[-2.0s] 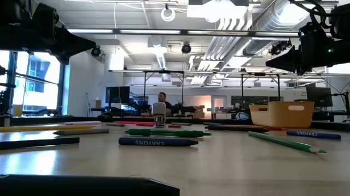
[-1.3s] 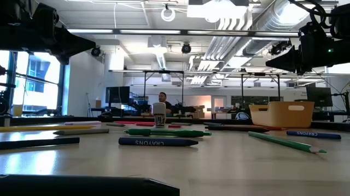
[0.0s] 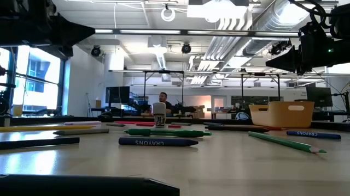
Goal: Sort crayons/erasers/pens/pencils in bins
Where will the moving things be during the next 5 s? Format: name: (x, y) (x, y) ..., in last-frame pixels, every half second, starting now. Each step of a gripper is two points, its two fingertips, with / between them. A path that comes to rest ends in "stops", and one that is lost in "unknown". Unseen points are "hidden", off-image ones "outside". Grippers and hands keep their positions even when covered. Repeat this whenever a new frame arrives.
gray crayon: (81, 132) (81, 132) (81, 132) (81, 132) (81, 132) (81, 132) (79, 131) (80, 131) (75, 132) (56, 123) hidden
robot's left gripper: (95, 32)/(95, 32) (111, 54)/(111, 54) (117, 81)/(117, 81) (117, 102)/(117, 102) (98, 110)/(98, 110) (95, 109)/(98, 107) (83, 134)/(88, 134) (74, 141)/(74, 142) (63, 143)/(62, 144) (48, 128)/(48, 128) outside

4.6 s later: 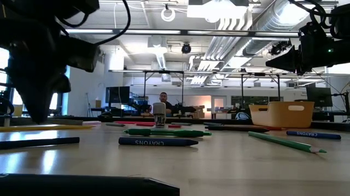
robot's left gripper: (41, 124)/(41, 124) outside outside outside outside outside (56, 12)/(56, 12) (104, 39)/(104, 39) (114, 36)/(114, 36) (121, 39)/(121, 39) (122, 44)/(122, 44)
robot's right gripper: (266, 66)/(266, 66) (266, 66)/(266, 66) (266, 66)/(266, 66) (266, 66)/(266, 66) (266, 66)/(266, 66) (266, 66)/(266, 66) (266, 66)/(266, 66) (266, 66)/(266, 66) (266, 65)/(266, 65) (268, 41)/(268, 41) (258, 44)/(258, 44)

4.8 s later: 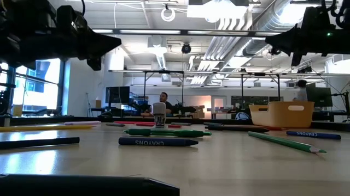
red pencil: (259, 127) (259, 127) (259, 127) (259, 127) (259, 127) (259, 127) (259, 127) (255, 119) (251, 99) (267, 89) (276, 103)
robot's left gripper: (122, 42)/(122, 42) (122, 46)/(122, 46) (122, 47)/(122, 47) (122, 48)/(122, 48) stops
robot's right gripper: (264, 42)/(264, 42) (248, 49)/(248, 49) (237, 64)/(237, 64) (236, 80)/(239, 81) (251, 115)/(254, 114) (259, 132)/(262, 130) (261, 133)/(262, 133) (259, 125)/(260, 125) (250, 94)/(251, 95) (268, 89)/(270, 89) (279, 103)/(280, 103)

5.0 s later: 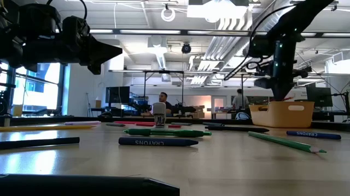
black crayon: (213, 124) (213, 124) (213, 124) (213, 124) (213, 124) (213, 124) (213, 124) (214, 124) (215, 124) (213, 116) (223, 95)
robot's right gripper: (279, 103)/(280, 103) (282, 117)/(283, 117) (280, 110)/(283, 109) (242, 82)/(243, 82) (211, 53)/(211, 53) (202, 84)/(204, 86) (210, 114)/(217, 115) (214, 125)/(221, 125) (218, 128)/(220, 128) (217, 116)/(218, 117) (215, 96)/(217, 96)

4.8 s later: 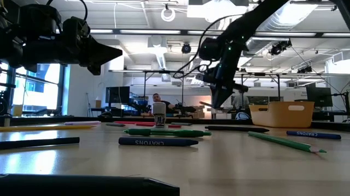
black crayon: (212, 106) (237, 82) (261, 58) (318, 42) hidden hidden hidden hidden hidden hidden hidden
robot's right gripper: (215, 106)/(216, 106) (220, 81)/(222, 82) (270, 57)/(271, 57) outside outside outside outside outside outside outside outside

